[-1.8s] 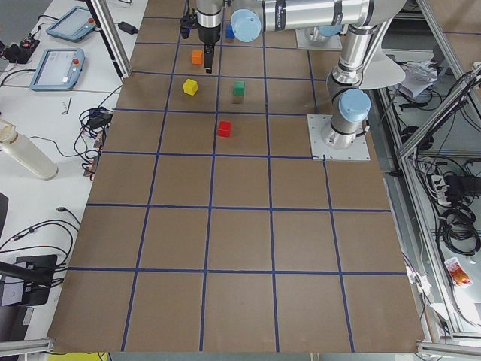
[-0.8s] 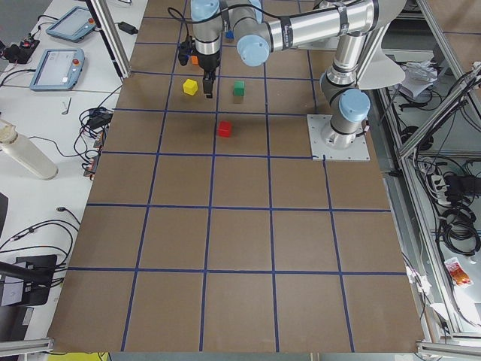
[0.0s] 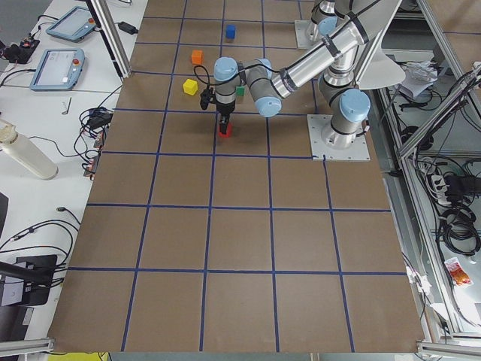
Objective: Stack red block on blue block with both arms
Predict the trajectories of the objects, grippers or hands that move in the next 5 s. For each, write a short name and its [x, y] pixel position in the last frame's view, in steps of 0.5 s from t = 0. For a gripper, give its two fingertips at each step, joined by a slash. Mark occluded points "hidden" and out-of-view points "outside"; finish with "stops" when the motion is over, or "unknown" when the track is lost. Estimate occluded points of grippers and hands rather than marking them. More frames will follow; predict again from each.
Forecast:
red block: [225, 129] [225, 129] [225, 129] [225, 114] [226, 86] [226, 59] [230, 57] [233, 62] [234, 65] stops
left gripper: [223, 134]/[223, 127] [221, 134]/[222, 128] [220, 134]/[220, 128] [219, 118]/[220, 113] [220, 91]/[221, 86] [222, 63]/[222, 59] [226, 61]/[226, 57] [229, 66]/[229, 61] [222, 67]/[222, 62] [212, 66]/[211, 61] [211, 68]/[210, 62]
right gripper: outside outside outside outside outside [211, 28]/[211, 23] [214, 37]/[214, 31] [218, 44]/[218, 39] [221, 46]/[221, 40] [223, 44]/[223, 39] [226, 49]/[226, 44]

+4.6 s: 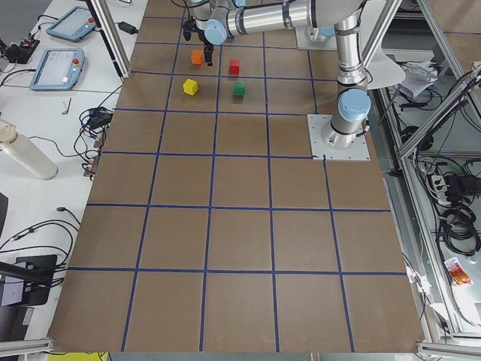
red block: [234, 67] [234, 67] [234, 67] [234, 67] [234, 67] [234, 64] [233, 47] [232, 30] [231, 23] stops
left gripper: [210, 65]/[209, 60] [211, 68]/[210, 63] [212, 71]/[211, 66] [213, 74]/[213, 68] [216, 75]/[216, 69] stops
right gripper: [224, 44]/[224, 38] [226, 51]/[226, 46] [229, 58]/[229, 53] [232, 65]/[232, 60] [232, 67]/[232, 62] [231, 66]/[231, 62] [230, 50]/[230, 45] [229, 33]/[229, 29] [228, 26]/[228, 22] stops

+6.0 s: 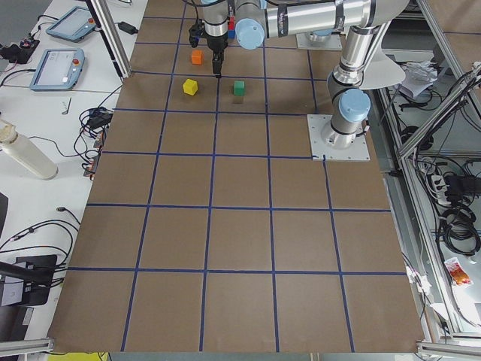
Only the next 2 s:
left gripper: [218, 77]/[217, 71] [218, 74]/[218, 68] [219, 71]/[218, 65] [223, 68]/[222, 62] [227, 71]/[227, 65]

